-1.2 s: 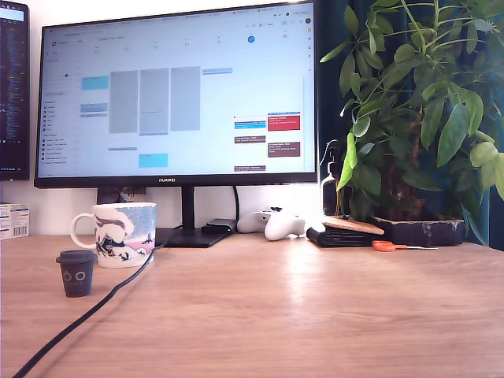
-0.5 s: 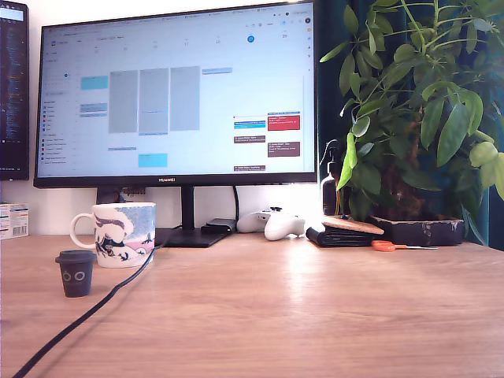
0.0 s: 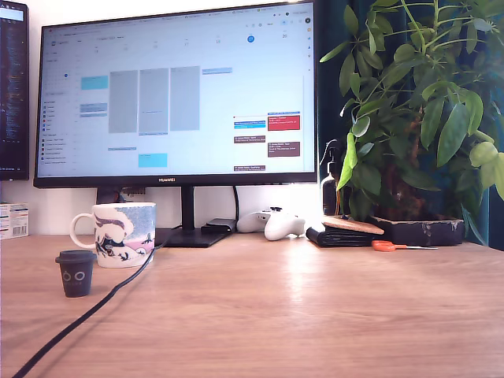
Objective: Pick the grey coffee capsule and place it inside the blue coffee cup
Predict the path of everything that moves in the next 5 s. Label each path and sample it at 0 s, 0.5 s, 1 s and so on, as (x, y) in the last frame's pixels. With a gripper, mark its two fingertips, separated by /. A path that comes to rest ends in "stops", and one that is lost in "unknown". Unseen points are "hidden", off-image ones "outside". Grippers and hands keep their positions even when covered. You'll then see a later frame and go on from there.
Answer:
grey coffee capsule: (76, 272) (76, 272) (76, 272) (76, 272) (76, 271) (89, 238) (118, 175) (131, 159) hidden hidden hidden
gripper: outside outside/(28, 179) (3, 253)/(50, 242) (49, 276)/(94, 270) (73, 274)/(100, 271) (80, 270)/(95, 269) (129, 159)/(142, 157) (135, 181)/(147, 179) (132, 196)/(145, 193) (125, 210)/(144, 206) (114, 196)/(151, 189)

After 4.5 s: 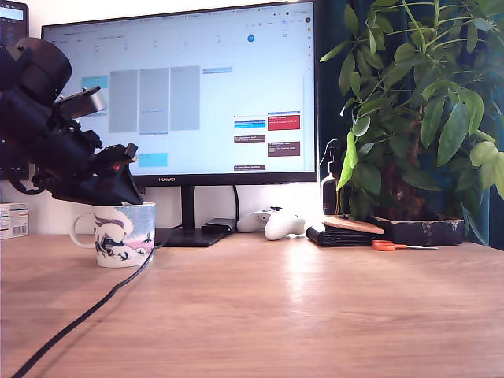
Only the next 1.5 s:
gripper: (125, 210)/(144, 206) (114, 196)/(151, 189) (80, 120)/(115, 116) (38, 89)/(54, 87)

